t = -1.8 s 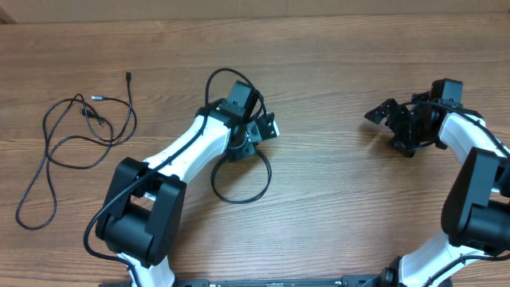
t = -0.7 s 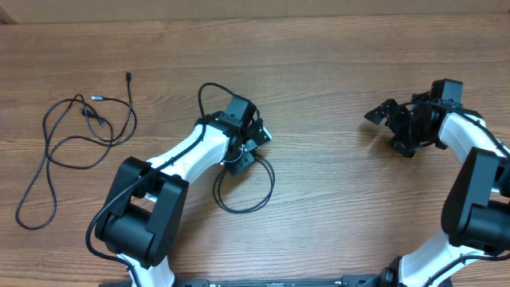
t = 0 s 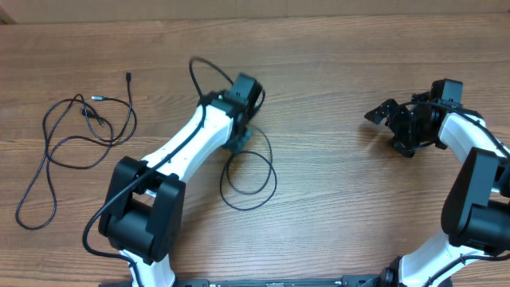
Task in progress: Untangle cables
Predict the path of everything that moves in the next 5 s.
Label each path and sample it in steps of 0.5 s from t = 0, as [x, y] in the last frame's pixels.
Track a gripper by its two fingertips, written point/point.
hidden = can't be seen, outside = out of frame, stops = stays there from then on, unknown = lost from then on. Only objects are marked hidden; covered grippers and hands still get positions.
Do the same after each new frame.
short coiled black cable: [248, 170] [247, 162] [248, 175] [248, 176] [249, 176] [236, 170] [224, 164] stops
robot's left gripper: [223, 137]/[223, 137] [221, 129]/[221, 130] [226, 166]/[231, 168] [218, 156]/[236, 163] [227, 165]/[228, 166] [212, 167]/[213, 167] [177, 126]/[178, 126] [186, 146]/[186, 146] [189, 167]/[215, 165] [187, 159]/[213, 157] [208, 155]/[208, 155]

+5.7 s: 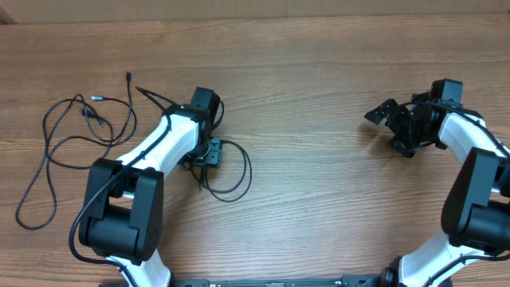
short coiled black cable: [223, 170] [223, 170] [198, 155] hidden [114, 126] [122, 140] [123, 144] stops
robot's left gripper: [187, 161]/[211, 163] [204, 164]/[204, 164] [166, 131]/[166, 131] [100, 97]/[101, 97] [83, 114]/[83, 114] [74, 122]/[103, 109] [122, 115]/[159, 101] [129, 114]/[165, 101] [129, 114]/[165, 100] [129, 114]/[165, 101] [120, 106]/[158, 92]

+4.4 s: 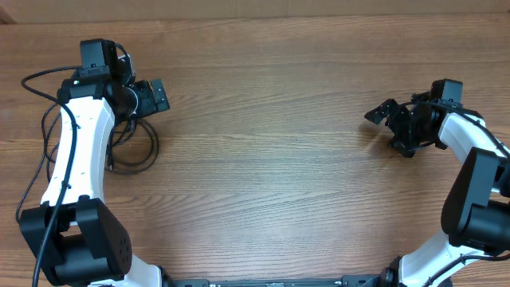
robot's left gripper: [129, 114]/[165, 101] [126, 112]/[163, 98] [117, 92]/[158, 82] [149, 119]/[187, 118] [152, 147]/[190, 145] [155, 168]/[191, 167] [148, 178]/[186, 175] [137, 169]/[178, 167] stops

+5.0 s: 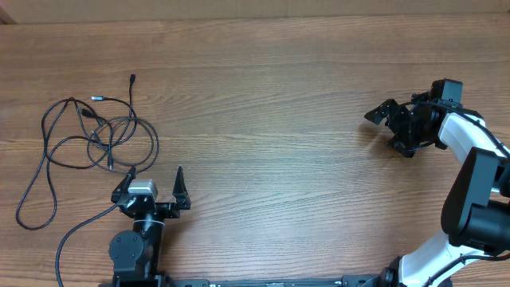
robot's right gripper: [367, 118]/[388, 141] [375, 106]/[398, 129] [403, 80]/[431, 99] [414, 118]/[449, 130] [394, 121]/[446, 108] [376, 151]/[431, 129] [370, 167]/[423, 148] [377, 162]/[429, 149] [363, 164]/[405, 158] stops

